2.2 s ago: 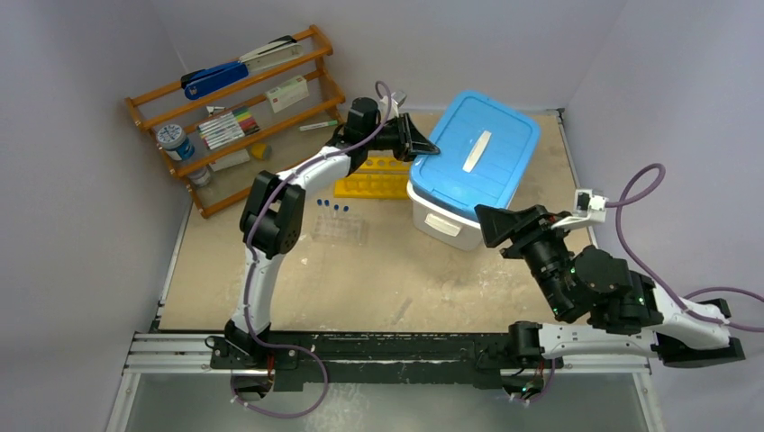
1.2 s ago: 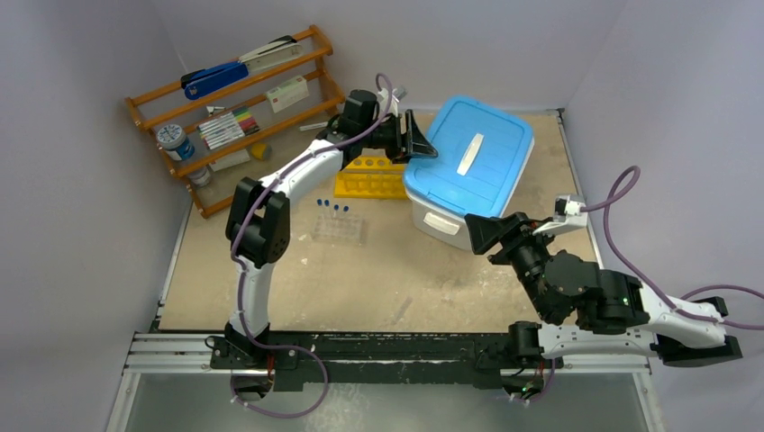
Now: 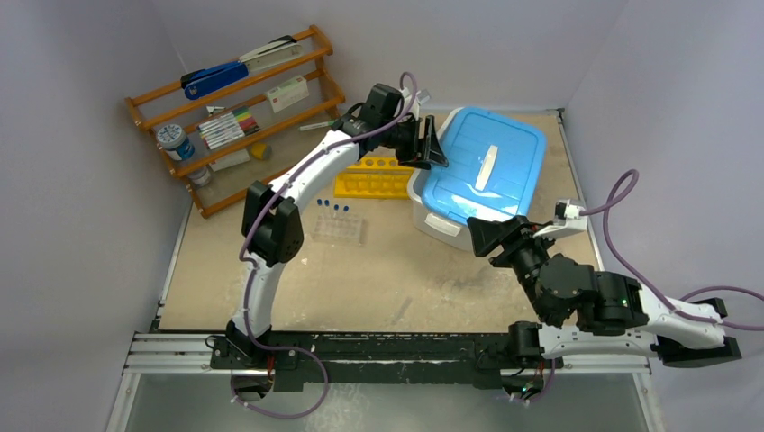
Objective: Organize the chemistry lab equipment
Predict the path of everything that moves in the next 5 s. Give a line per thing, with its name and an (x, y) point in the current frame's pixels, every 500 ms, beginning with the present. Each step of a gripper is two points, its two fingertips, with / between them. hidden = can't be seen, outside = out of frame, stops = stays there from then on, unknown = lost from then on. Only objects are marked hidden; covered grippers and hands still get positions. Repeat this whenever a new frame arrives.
robot's left gripper: (431, 167)/(447, 164) (433, 149)/(449, 146) (400, 153)/(414, 151) (404, 145)/(417, 144) (409, 145)/(421, 143) (405, 151)/(417, 149) (399, 145)/(411, 142) (409, 150)/(420, 148) (420, 156)/(431, 154) (432, 163)/(442, 161) (427, 161)/(438, 158)
robot's right gripper: (467, 217)/(488, 220) (476, 228)/(496, 232) (506, 204)/(523, 208) (454, 143)/(491, 103) (345, 84)/(364, 41) (556, 82)/(583, 81) (555, 179)/(574, 188) (547, 193)/(567, 204) (537, 190)/(556, 199) (524, 182)/(542, 191) (515, 180)/(532, 188)

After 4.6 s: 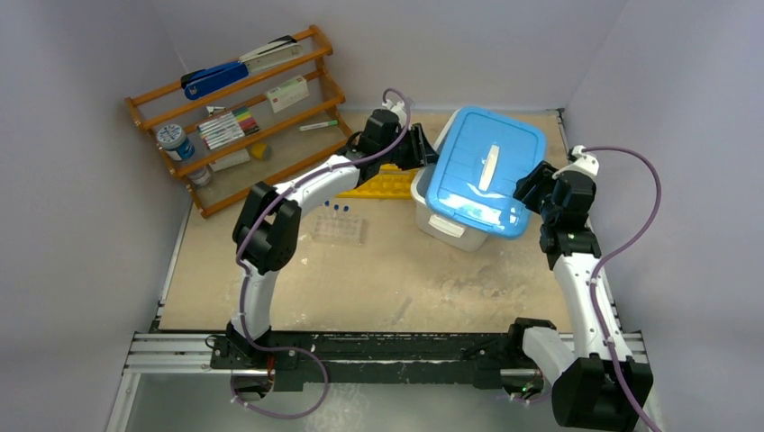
robot's left gripper: (433, 164)/(442, 161) (422, 156)/(433, 153) (406, 143)/(414, 140) (409, 152)/(417, 151) (418, 160)/(426, 159) (423, 163)/(431, 162) (400, 174)/(407, 174) (397, 200)/(398, 200) (426, 227)/(428, 227) (441, 213)/(443, 213) (407, 221)/(422, 226)
robot's right gripper: (519, 181)/(537, 189) (514, 179)/(532, 187) (516, 180)/(534, 189) (552, 190)/(566, 200) (534, 192)/(548, 202) (531, 187)/(546, 197) (545, 187)/(560, 198) (535, 177)/(550, 186) (536, 179)/(551, 188) (537, 183)/(552, 192) (513, 159)/(513, 159)

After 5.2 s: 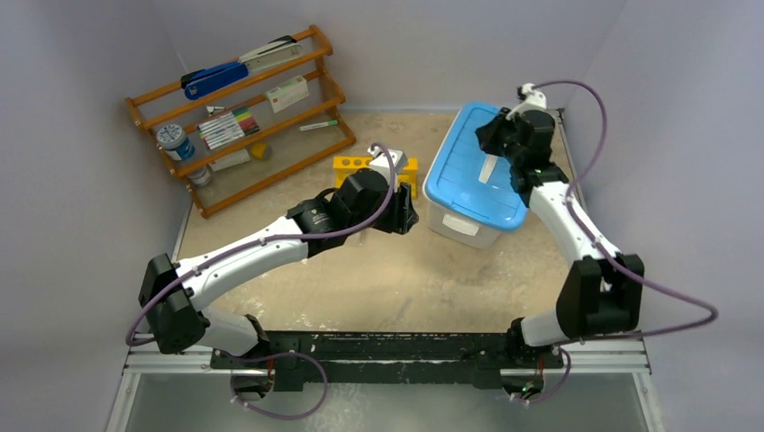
robot's left gripper: (401, 213)/(416, 218) (393, 221)/(409, 225) (391, 217)/(409, 222) (383, 204)/(401, 207) (362, 191)/(381, 193) (381, 194)/(391, 195) (426, 217)/(428, 217) (421, 218)/(440, 223) (415, 217)/(434, 220) (404, 196)/(421, 195) (418, 176)/(434, 175)
robot's right gripper: (477, 130)/(478, 130) (457, 129)/(460, 129) (455, 124)/(459, 124) (478, 118)/(484, 119) (455, 141)/(462, 141) (492, 115)/(502, 117) (510, 144)/(522, 147) (538, 149)/(558, 159) (526, 161)/(540, 168) (524, 165)/(535, 172) (525, 178)/(537, 186)

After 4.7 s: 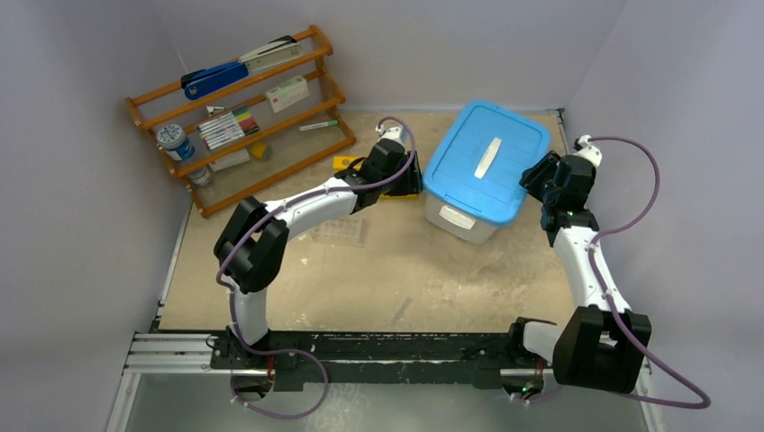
blue bin lid: (487, 161) (505, 159) stops
white plastic bin: (482, 174) (498, 173) stops
clear glass test tube: (402, 310) (402, 310) (402, 310) hidden hidden hidden hidden (402, 235) (414, 217) (433, 209) (418, 152)
robot's left gripper: (408, 186)/(425, 185) (414, 164)/(431, 162) (390, 200)/(405, 202) (396, 284)/(412, 292) (395, 298)/(409, 305) (389, 308)/(401, 314) (399, 311)/(402, 313) (397, 266)/(401, 267) (403, 219)/(407, 221) (431, 215)/(435, 218) (412, 154)/(417, 155)
robot's right gripper: (524, 172)/(536, 180) (527, 181)/(540, 190) (532, 170)/(548, 177) (527, 187)/(543, 193) (526, 191)/(542, 197) (526, 191)/(542, 197) (527, 192)/(543, 197) (517, 196)/(532, 199) (498, 202)/(516, 196) (489, 199)/(504, 191) (495, 139)/(514, 130)

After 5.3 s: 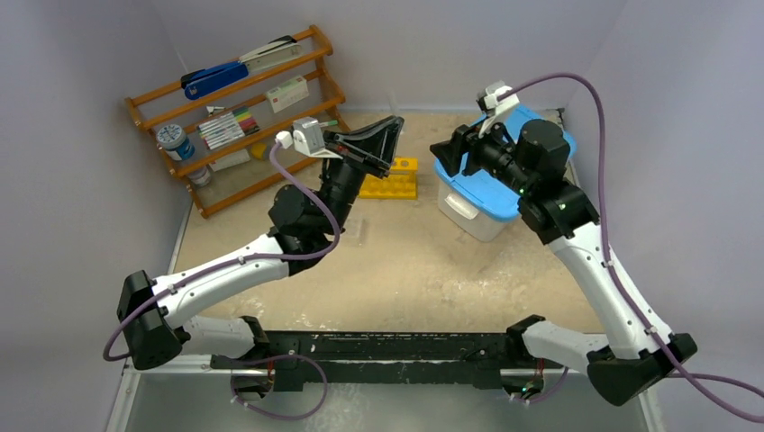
clear glass test tube: (395, 109) (400, 113) (405, 117) (409, 120) (410, 122) (410, 123) (408, 118) (408, 115) (393, 106) (384, 126) (379, 141)
robot's left gripper: (395, 115)/(399, 116) (397, 107)/(400, 108) (407, 125)/(409, 127) (409, 128)/(412, 129) (409, 129)/(413, 131) (402, 129)/(411, 134) (398, 114)/(413, 121) (403, 114)/(414, 118) (404, 109)/(407, 110) (368, 95)/(370, 93) (383, 141)/(382, 137)
robot's right gripper: (432, 145)/(452, 133) (404, 154)/(426, 140) (398, 146)/(420, 133) (406, 140)/(417, 134) (409, 142)/(412, 139) (409, 144)/(413, 142) (408, 149)/(411, 147) (407, 150)/(410, 148) (404, 153)/(410, 148) (420, 162)/(441, 150) (420, 161)/(446, 145)

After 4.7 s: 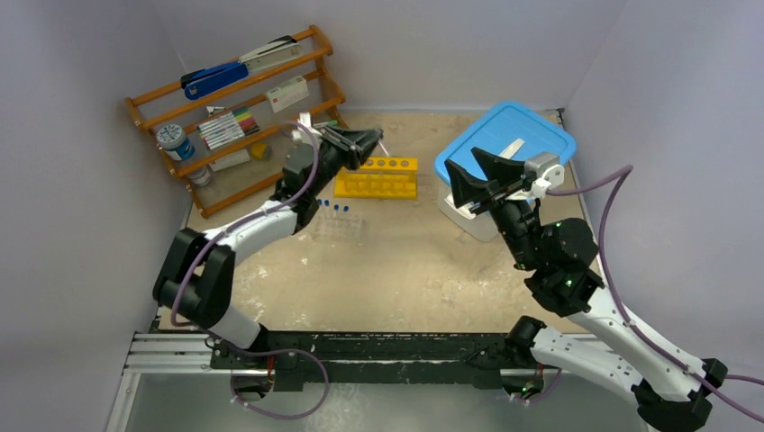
clear glass test tube: (382, 144) (376, 137) (368, 140) (371, 145) (368, 143) (368, 144) (371, 150) (374, 160) (398, 155) stops
robot's left gripper: (380, 133)/(380, 130) (375, 127)/(372, 123) (363, 132)/(361, 128) (371, 140)/(368, 135) (366, 135)/(363, 131) (367, 137)/(363, 131) (350, 153)/(345, 141) (285, 153)/(289, 142) (270, 168)/(277, 157) (265, 170)/(273, 159) (264, 171)/(272, 160)
robot's right gripper: (443, 159)/(467, 147) (413, 162)/(436, 148) (379, 166)/(401, 148) (361, 153)/(382, 136) (364, 145)/(381, 134) (368, 143)/(371, 141) (370, 147)/(374, 144) (370, 156)/(373, 154) (401, 166)/(404, 164) (403, 173)/(406, 171) (406, 170)/(409, 169)

